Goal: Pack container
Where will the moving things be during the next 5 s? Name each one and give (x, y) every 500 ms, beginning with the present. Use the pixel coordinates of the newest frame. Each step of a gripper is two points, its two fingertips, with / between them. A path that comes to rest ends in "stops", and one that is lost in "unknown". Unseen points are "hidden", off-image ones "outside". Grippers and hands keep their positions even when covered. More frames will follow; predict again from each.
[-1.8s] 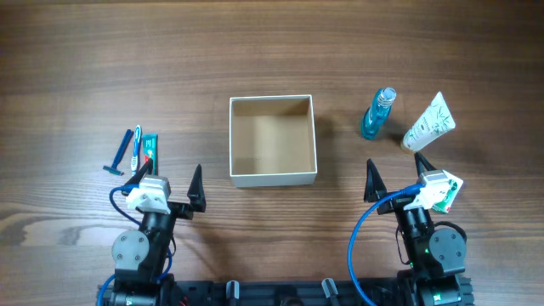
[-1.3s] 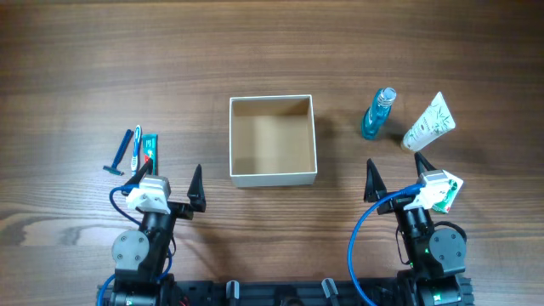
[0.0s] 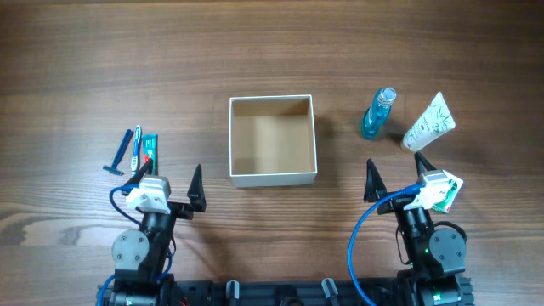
blue mouthwash bottle: (377, 114) (377, 114) (377, 114) (377, 114) (377, 114) (377, 114) (374, 113) (360, 106) (309, 109) (265, 116) (256, 119)
robot's left gripper: (153, 160)/(198, 166) (152, 159)/(197, 165) (134, 146)/(182, 139) (143, 147)/(189, 137) (143, 146)/(189, 137) (143, 146)/(189, 137) (143, 146)/(189, 137) (143, 146)/(189, 137) (126, 153)/(172, 140) (118, 156)/(164, 140) (118, 156)/(164, 140)
robot's right gripper: (371, 160)/(414, 154) (368, 161)/(408, 156) (369, 130)/(413, 134) (369, 98)/(414, 103) (361, 102)/(399, 112) (365, 98)/(393, 108) (376, 100)/(390, 104) (373, 112)/(388, 115) (294, 88)/(311, 85) (257, 105)/(272, 104) (252, 107)/(267, 106)

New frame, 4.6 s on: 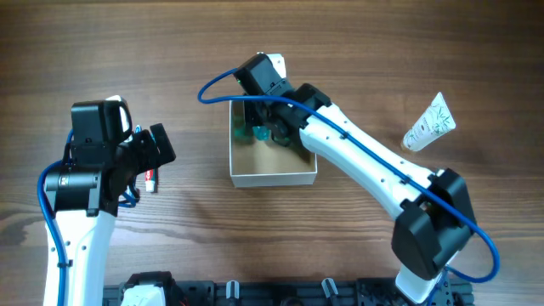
white lotion tube: (430, 124) (430, 124) (430, 124) (430, 124) (430, 124) (416, 118) (346, 98) (295, 101) stops
robot's right gripper: (255, 104)/(270, 103) (247, 106)/(269, 105) (261, 100)/(303, 98) (443, 85)/(493, 105) (425, 117)/(449, 123) (431, 114)/(435, 115) (338, 98)/(342, 98) (302, 100)/(305, 100) (289, 98)/(315, 99) (381, 77)/(421, 94) (457, 152)/(485, 189)

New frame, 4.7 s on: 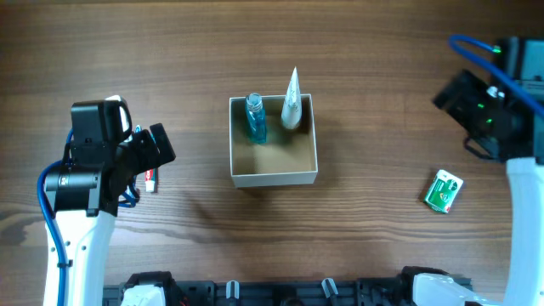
green soap bar: (443, 190) (443, 190) (443, 190) (440, 187) (370, 147) (290, 138) (285, 147) (283, 151) stops
robot's left gripper: (118, 156)/(164, 140) (117, 156)/(164, 140) (118, 156)/(164, 140) (118, 156)/(164, 140) (118, 156)/(164, 140) (118, 156)/(164, 140) (118, 156)/(164, 140) (118, 156)/(164, 140) (121, 154)/(166, 139) (133, 162)/(173, 150) (136, 162)/(176, 154)
robot's right gripper: (451, 100)/(490, 138) (446, 167)/(472, 202) (433, 177)/(459, 204) (440, 182)/(454, 198) (374, 97)/(396, 94) (283, 145)/(295, 126) (277, 150)/(295, 121) (365, 99)/(412, 112) (368, 137)/(408, 155) stops

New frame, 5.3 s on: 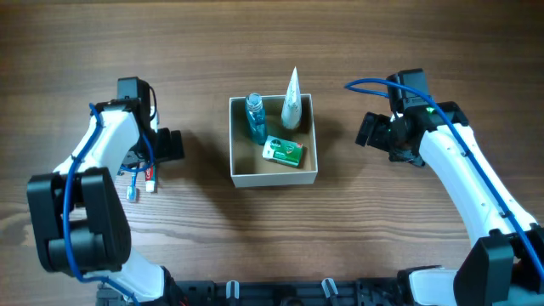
red and teal toothpaste tube: (150, 162) (151, 162) (157, 161) (163, 158) (180, 157) (225, 162) (270, 166) stops
blue and white toothbrush: (134, 163) (134, 163) (134, 163) (134, 163) (134, 163) (134, 163) (134, 163) (134, 163) (134, 163) (138, 162) (164, 158)
robot's left gripper: (139, 164)/(178, 156) (145, 166)/(183, 158) (154, 169)/(176, 165) (163, 169)/(167, 168) (180, 112)/(181, 112) (270, 133)/(270, 133) (259, 142)/(270, 170) (119, 110)/(168, 112) (121, 160)/(160, 148) (129, 164)/(161, 154) (146, 161)/(147, 160)
robot's right gripper: (365, 138)/(405, 153) (365, 139)/(405, 154) (366, 139)/(406, 154) (365, 139)/(406, 154) (388, 125)/(419, 153) (406, 126)/(436, 157) stops

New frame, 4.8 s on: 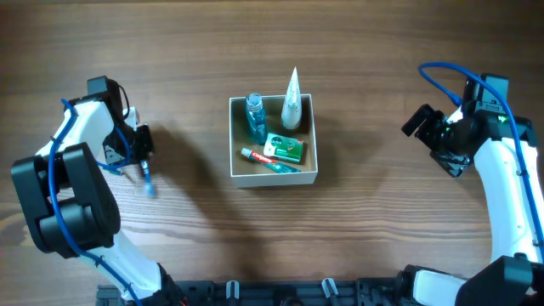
blue and white toothbrush: (144, 160) (195, 155) (246, 150) (274, 160) (280, 165) stops
blue razor: (120, 153) (120, 153) (120, 153) (120, 153) (120, 153) (120, 153) (120, 153) (131, 150) (176, 114) (231, 135) (262, 155)
robot's left gripper: (144, 161)/(148, 159) (156, 127)/(157, 127) (267, 141)/(268, 142) (267, 137)/(277, 160) (111, 107)/(160, 110) (111, 148)/(149, 139) (118, 153)/(147, 146) (133, 151)/(133, 151) (181, 112)/(182, 112) (279, 152)/(279, 153) (265, 138)/(269, 155)

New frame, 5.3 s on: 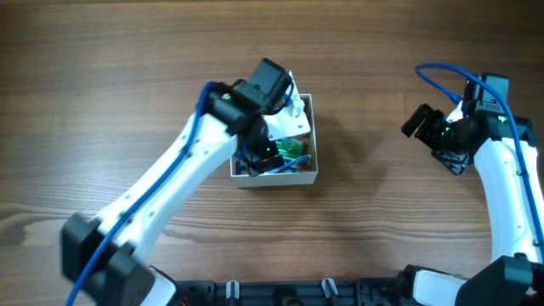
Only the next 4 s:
robot's left gripper: (256, 121)/(269, 163) (150, 79)/(198, 90) (131, 100)/(179, 101) (119, 178)/(174, 182) (120, 190)/(175, 195) (122, 194)/(176, 199) stops
robot's right gripper: (405, 128)/(438, 156) (366, 101)/(408, 106) (365, 102)/(411, 105) (381, 161)/(427, 167) (385, 164)/(428, 175) (389, 170)/(432, 181) (386, 158)/(434, 152) (376, 159)/(422, 153) (372, 161)/(418, 153)

